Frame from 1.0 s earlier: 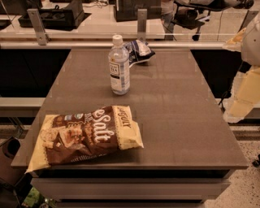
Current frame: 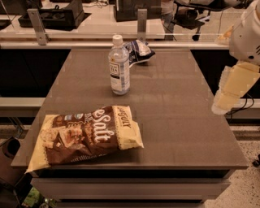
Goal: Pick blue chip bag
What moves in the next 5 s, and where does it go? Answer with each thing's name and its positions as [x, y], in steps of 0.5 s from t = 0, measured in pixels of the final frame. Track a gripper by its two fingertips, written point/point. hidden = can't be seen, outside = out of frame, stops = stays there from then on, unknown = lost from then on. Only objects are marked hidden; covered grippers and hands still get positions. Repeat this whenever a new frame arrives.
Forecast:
robot gripper with yellow fingers: [217, 111]/[216, 41] [206, 103]/[212, 38] [196, 91]/[208, 31] [194, 88]/[206, 30] [189, 82]/[204, 26] [177, 75]/[194, 26] [166, 72]/[183, 31] [157, 68]/[172, 36] [150, 65]/[166, 38] [144, 65]/[156, 42] [140, 67]/[151, 45]

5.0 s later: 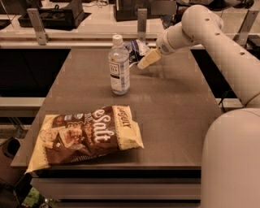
blue chip bag: [138, 52] [138, 52] [138, 52] [138, 52] [137, 52] [136, 52] [135, 51] [135, 50] [135, 49] [135, 43] [135, 35]
robot gripper with yellow fingers: [140, 67]/[151, 45] [138, 66]/[148, 44] [133, 65]/[143, 44] [128, 65]/[137, 44] [126, 65]/[134, 45] [128, 62]/[131, 52] [128, 60]/[130, 54] [128, 58]/[130, 53] [128, 56]/[130, 51] [129, 49]/[131, 44] [132, 41]/[133, 37]

